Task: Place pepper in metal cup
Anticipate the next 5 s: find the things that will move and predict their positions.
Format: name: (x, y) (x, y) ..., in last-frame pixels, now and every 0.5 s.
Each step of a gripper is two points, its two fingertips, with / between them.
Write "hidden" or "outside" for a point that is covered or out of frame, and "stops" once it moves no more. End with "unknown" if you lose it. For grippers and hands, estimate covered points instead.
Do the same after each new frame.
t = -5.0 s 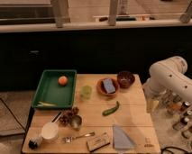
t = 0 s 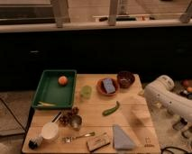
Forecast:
green pepper: (112, 110) (112, 110) (112, 110) (112, 110) (112, 110) (112, 110) (112, 110) (112, 110) (112, 110) (112, 111) (114, 113)
robot's right gripper: (159, 107)/(140, 96) (160, 107)/(140, 97) (161, 108)/(141, 99) (162, 109)/(142, 100) (162, 109)/(143, 101) (154, 109)/(134, 102) (145, 112)/(125, 105) (139, 115)/(119, 108) (133, 114)/(114, 107) (128, 115)/(111, 107) (122, 112)/(116, 110)

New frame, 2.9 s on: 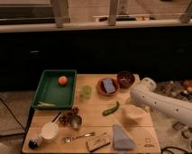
robot's right gripper: (146, 112)/(127, 105) (140, 114)/(120, 108) (134, 114)/(115, 107) (129, 115)/(111, 107) (123, 113)/(114, 109) (121, 110)/(120, 109) (123, 108)/(122, 107) (122, 105)/(121, 105) (120, 104)/(119, 103) (119, 103)/(117, 103) (117, 103)/(116, 102)

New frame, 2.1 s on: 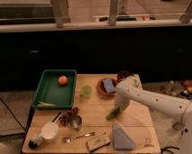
green pepper: (114, 113) (113, 113) (113, 112) (112, 112) (111, 111) (111, 111) (110, 110) (110, 110) (109, 109) (108, 109) (108, 108)
robot's right gripper: (122, 112)/(116, 110) (121, 109)/(120, 109) (123, 107)/(122, 106) (121, 105)/(120, 104) (119, 104)/(118, 103) (118, 103)/(117, 103) (117, 103)/(116, 102) (116, 103)/(114, 103) (115, 104)/(114, 104) (114, 105)/(113, 104) (113, 106)/(112, 105)

